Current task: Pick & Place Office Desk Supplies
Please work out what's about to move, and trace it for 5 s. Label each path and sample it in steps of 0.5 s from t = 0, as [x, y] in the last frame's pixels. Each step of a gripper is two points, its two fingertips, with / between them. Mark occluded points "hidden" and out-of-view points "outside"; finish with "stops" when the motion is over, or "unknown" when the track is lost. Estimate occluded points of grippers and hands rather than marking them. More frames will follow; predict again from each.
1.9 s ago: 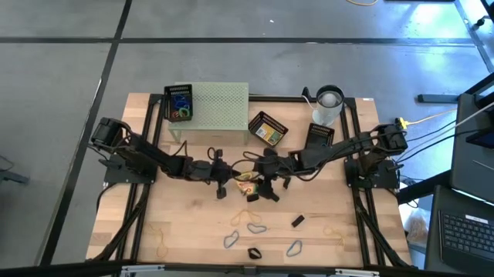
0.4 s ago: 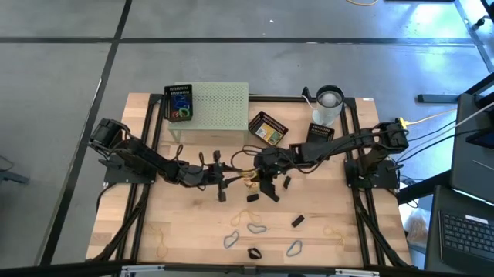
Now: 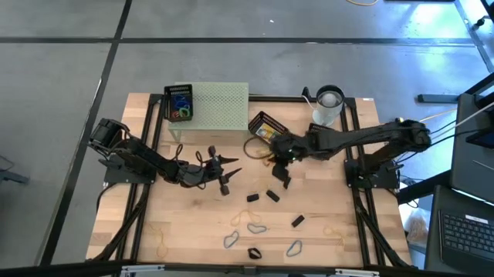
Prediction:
yellow crayon box: [269, 156] [273, 125] [270, 125] [268, 127] [267, 128] [268, 130] [268, 130] [268, 130] [269, 129] stops
robot's left gripper: [239, 160]/[242, 168] [239, 163]/[242, 171] [239, 163]/[242, 171] [239, 163]/[242, 171] [243, 160]/[246, 168] [265, 154]/[268, 162] [277, 156]/[279, 166] [259, 166]/[262, 176] [252, 176]/[255, 187] [249, 181]/[251, 191] [246, 180]/[249, 191]
robot's right gripper: [269, 160]/[270, 158] [277, 128]/[278, 127] [275, 129]/[276, 127] [271, 130]/[274, 126] [279, 124]/[285, 117] [284, 125]/[288, 118] [290, 136]/[293, 128] [286, 144]/[286, 136] [280, 141]/[278, 134] [282, 143]/[280, 137] [281, 143]/[281, 142]

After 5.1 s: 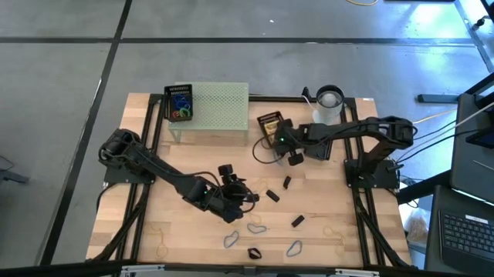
yellow crayon box: [273, 131] [266, 147] [259, 164] [247, 168] [244, 165] stops
black plastic basket: [273, 129] [266, 146] [259, 163] [247, 167] stops
gray hair tie: [276, 155] hidden hidden hidden hidden hidden hidden [271, 168] stops
robot's left gripper: [246, 180]/[248, 190] [244, 179]/[246, 189] [240, 184]/[243, 194] [234, 186]/[237, 196] [234, 185]/[237, 195] [234, 185]/[236, 195] [236, 182]/[240, 193] [246, 178]/[249, 188] [247, 174]/[251, 183] [247, 183]/[248, 185] [245, 184]/[245, 185]
robot's right gripper: [282, 144]/[282, 143] [283, 161]/[283, 160] [271, 178]/[270, 177] [258, 182]/[258, 181] [256, 180]/[256, 179] [254, 182]/[252, 176] [258, 180]/[257, 172] [273, 175]/[272, 167] [277, 175]/[276, 167] [282, 175]/[281, 167] [291, 166]/[291, 159]

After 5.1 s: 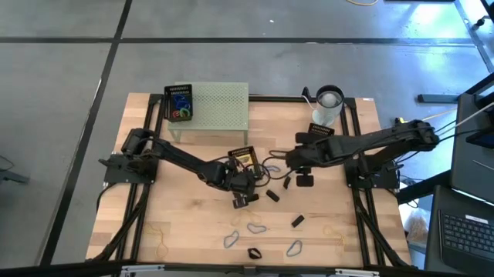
yellow crayon box: [245, 164] [248, 158] [251, 153] [244, 136] [229, 115] [222, 107] stops
black plastic basket: [245, 165] [248, 158] [251, 152] [244, 135] [229, 114] [221, 107] stops
robot's left gripper: [244, 184]/[244, 185] [244, 185]/[244, 185] [244, 188]/[244, 188] [238, 151]/[238, 151] [221, 129]/[221, 129] [211, 124]/[211, 124] [209, 119]/[208, 121] [209, 119]/[209, 125] [213, 118]/[214, 125] [225, 113]/[230, 121] [227, 117]/[229, 128]
robot's right gripper: [293, 164]/[293, 157] [302, 153]/[304, 145] [303, 150]/[305, 142] [303, 150]/[305, 142] [303, 150]/[305, 142] [303, 150]/[305, 142] [303, 150]/[305, 142] [303, 150]/[305, 142] [303, 146]/[305, 138] [302, 155]/[303, 147] [301, 158]/[302, 150]

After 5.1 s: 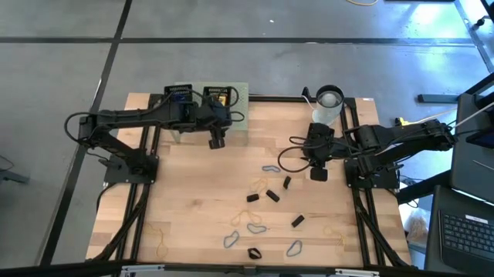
yellow crayon box: [218, 106] [218, 106] [218, 106] [218, 106] [215, 106] hidden hidden hidden hidden [206, 105] [206, 105]
black plastic basket: [218, 105] [218, 105] [218, 105] [218, 105] [215, 105] [209, 104] stops
robot's left gripper: [226, 116]/[228, 127] [223, 115]/[224, 126] [221, 116]/[221, 126] [221, 119]/[221, 123] [220, 120]/[220, 120] [215, 120]/[215, 121] [213, 120]/[213, 121] [213, 117]/[213, 120] [214, 117]/[214, 121] [223, 130]/[223, 134] [224, 137]/[224, 141]

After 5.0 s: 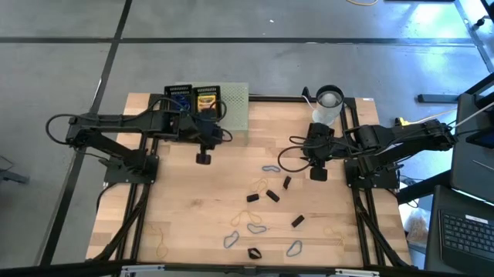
robot's left gripper: [224, 137]/[224, 141] [234, 153]/[233, 157] [249, 151]/[248, 156] [252, 178]/[252, 182] [254, 178]/[254, 179] [249, 190]/[249, 191] [248, 191]/[248, 192] [247, 191]/[247, 191] [247, 191]/[247, 191] [248, 190]/[248, 190] [251, 177]/[251, 179]
robot's right gripper: [301, 158]/[302, 150] [301, 158]/[302, 150] [300, 158]/[301, 150] [284, 154]/[285, 146] [281, 158]/[282, 150] [287, 178]/[289, 171] [287, 183]/[290, 175] [284, 184]/[290, 175] [283, 188]/[288, 180] [284, 185]/[285, 183] [293, 170]/[294, 170]

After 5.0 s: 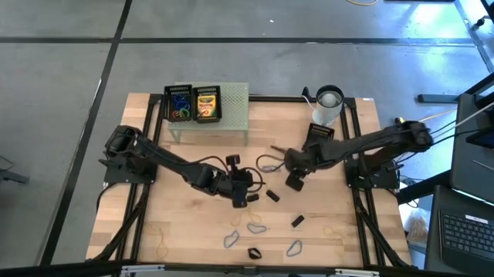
black hair tie: [272, 195] [272, 195] [272, 195] [272, 195] [272, 195] [272, 195] [272, 195] [272, 195] [276, 186] [277, 172] [278, 157]
robot's left gripper: [251, 177]/[251, 179] [251, 153]/[253, 159] [252, 150]/[254, 157] [254, 166]/[255, 173] [251, 171]/[251, 178] [246, 172]/[247, 179] [240, 175]/[240, 181] [240, 175]/[240, 181] [240, 174]/[241, 180] [242, 168]/[242, 175] [244, 166]/[245, 173]
robot's right gripper: [293, 170]/[294, 170] [315, 147]/[315, 147] [318, 143]/[322, 140] [316, 147]/[323, 140] [305, 165]/[308, 161] [278, 194]/[280, 187] [273, 202]/[273, 190] [272, 200]/[272, 192] [277, 190]/[277, 190] [275, 164]/[275, 164] [278, 159]/[278, 159]

